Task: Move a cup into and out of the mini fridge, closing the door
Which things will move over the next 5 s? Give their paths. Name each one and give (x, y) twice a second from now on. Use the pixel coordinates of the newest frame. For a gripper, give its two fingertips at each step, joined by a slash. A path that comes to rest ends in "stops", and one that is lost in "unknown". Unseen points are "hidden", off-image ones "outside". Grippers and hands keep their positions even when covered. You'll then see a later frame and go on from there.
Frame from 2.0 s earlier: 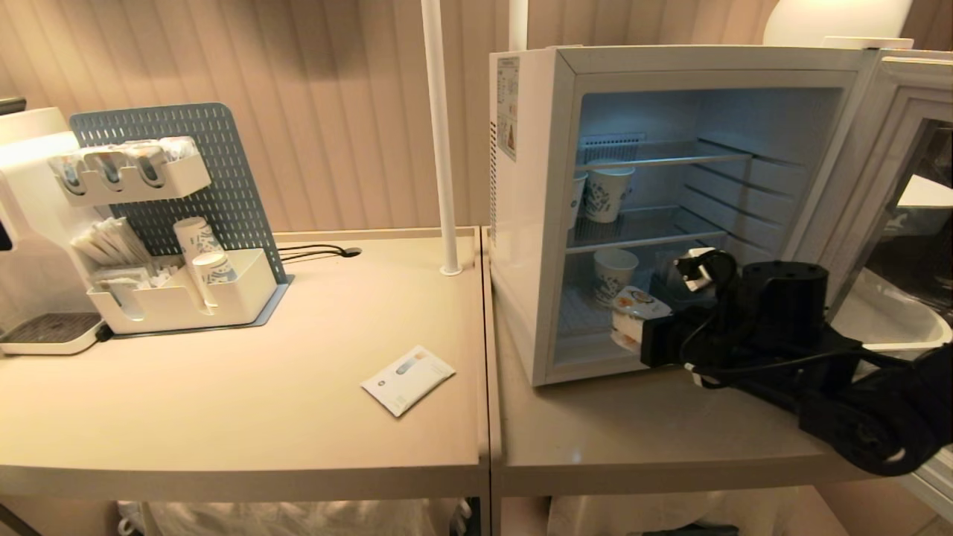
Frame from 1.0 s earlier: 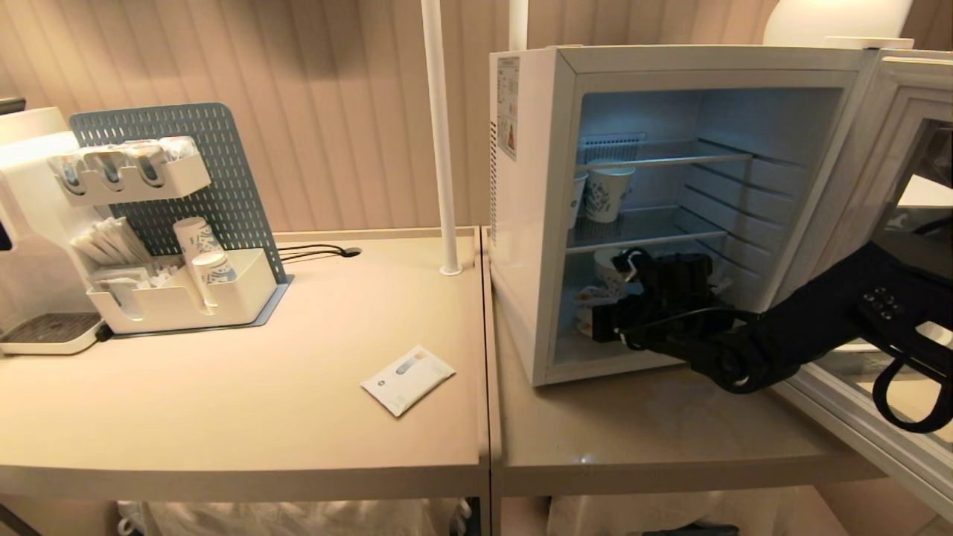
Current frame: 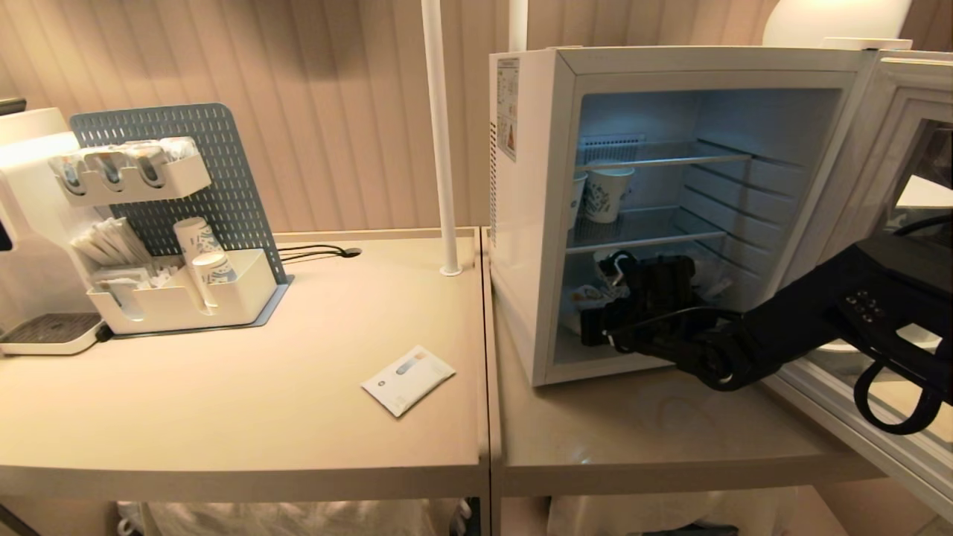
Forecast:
robot's right gripper: (560, 329)/(590, 324) (560, 332)/(602, 324) (568, 332)/(617, 323) (611, 329)/(668, 318) (788, 344)/(832, 341) outside outside outside (942, 535)/(944, 532) outside outside

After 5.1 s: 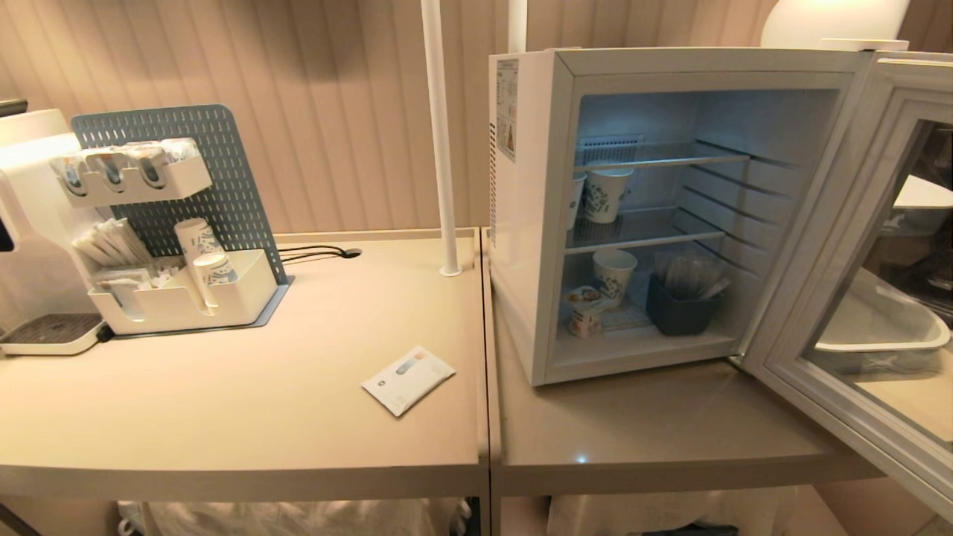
small yogurt cup: (585, 311) (585, 311) (585, 311) (582, 305) (567, 304) (511, 304) (474, 300) (422, 300) (402, 302) stops
mini fridge door with glass window: (899, 259) (899, 259) (899, 259) (890, 257) (876, 258) (841, 263) (808, 266) (770, 270) (755, 272) (753, 272) (720, 279)
robot's right gripper: outside outside outside outside outside outside outside outside outside outside (930, 364)/(927, 363)

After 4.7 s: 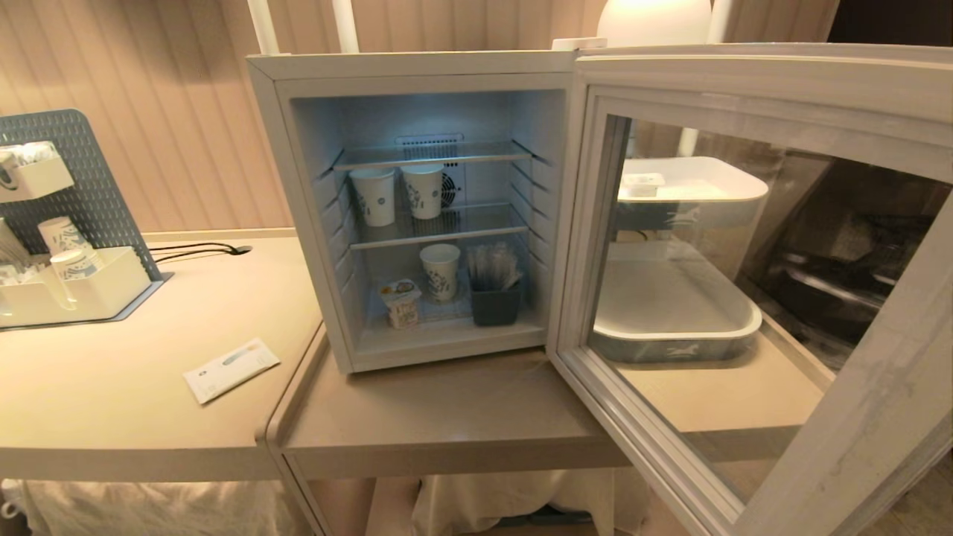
mini fridge door with glass window: (753, 272) (703, 282) (587, 275) (478, 259) (436, 226) stops
robot's right gripper: outside (930, 390)/(927, 389) (747, 264)/(746, 264) (531, 221)/(532, 221) (463, 245)/(465, 245) (524, 230)/(526, 230) (932, 160)/(936, 160) outside outside outside outside

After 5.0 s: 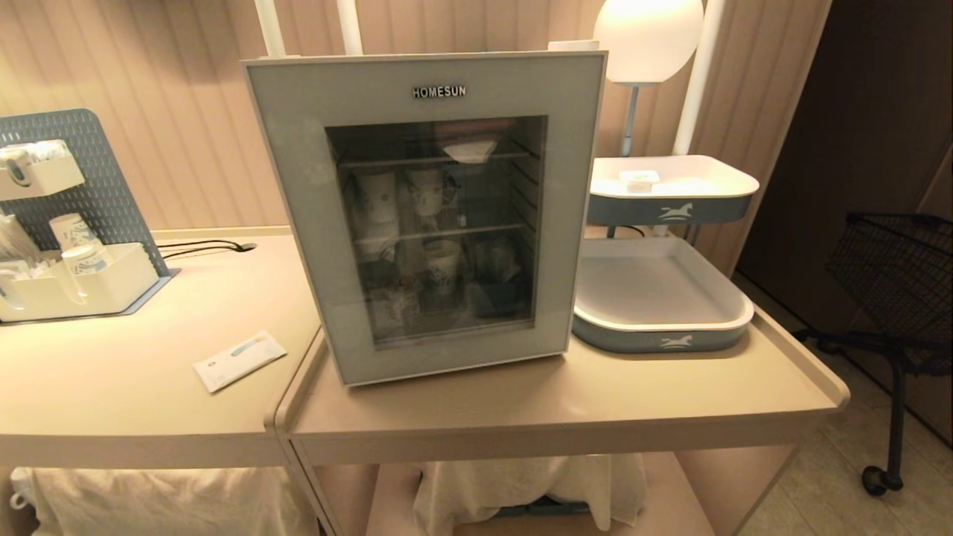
small yogurt cup: (402, 299) (419, 298) (436, 295) (454, 292) stops
mini fridge door with glass window: (439, 222) (464, 220) (488, 218) (512, 216) stops
robot's left gripper: outside outside outside outside outside outside (141, 261)/(144, 260) (311, 232)/(312, 232) (338, 242)/(355, 242) (363, 260)/(379, 259) (377, 266)/(394, 265)

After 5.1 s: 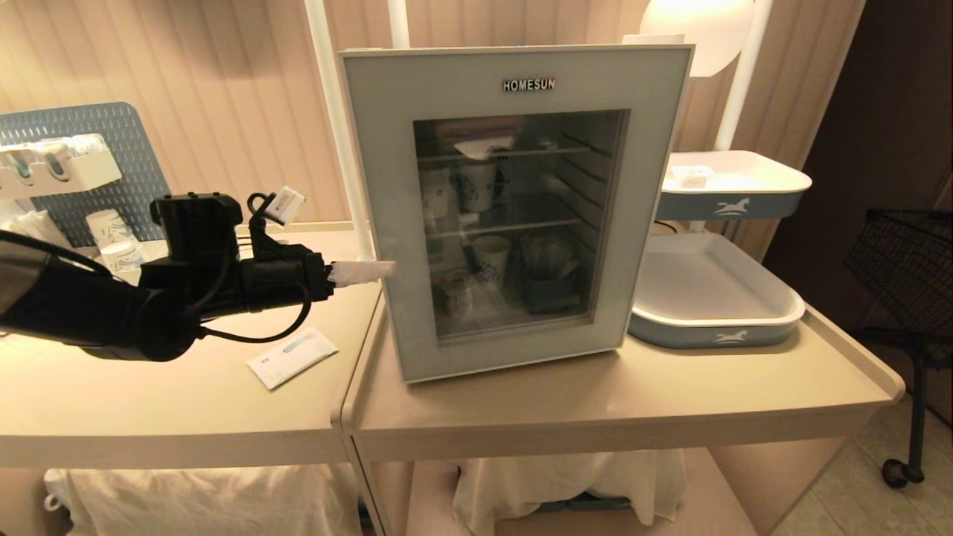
robot's left gripper: (379, 265)/(396, 265) (389, 261)/(407, 260) (382, 266)/(400, 266) (381, 263)/(400, 264) (381, 261)/(399, 260) (384, 264)/(402, 263) (387, 262)/(404, 261) (396, 264)/(414, 264) (407, 271)/(425, 273) (406, 278)/(424, 278) (393, 296)/(409, 302)

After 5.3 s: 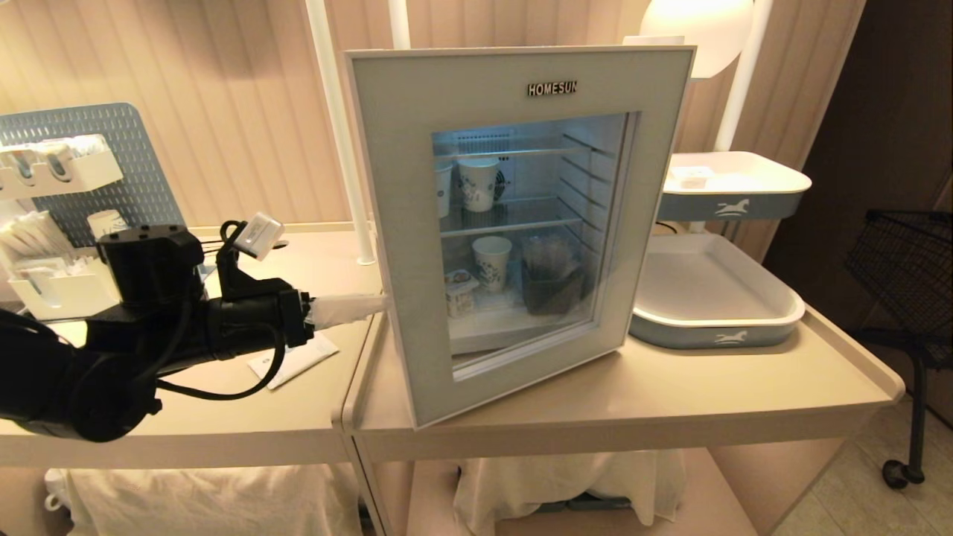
mini fridge door with glass window: (526, 231) (526, 231) (526, 231) (524, 229) (527, 232) (546, 250) (614, 273) (671, 283) (705, 284) (729, 284) (739, 284)
robot's left gripper: (372, 296)/(388, 300) (355, 298)/(372, 300) (366, 291)/(382, 285) (379, 289)/(384, 287) (408, 293)/(409, 293) (444, 312)/(445, 312) (511, 371)/(511, 372) (530, 395)/(531, 396) (614, 461)/(615, 464) outside outside

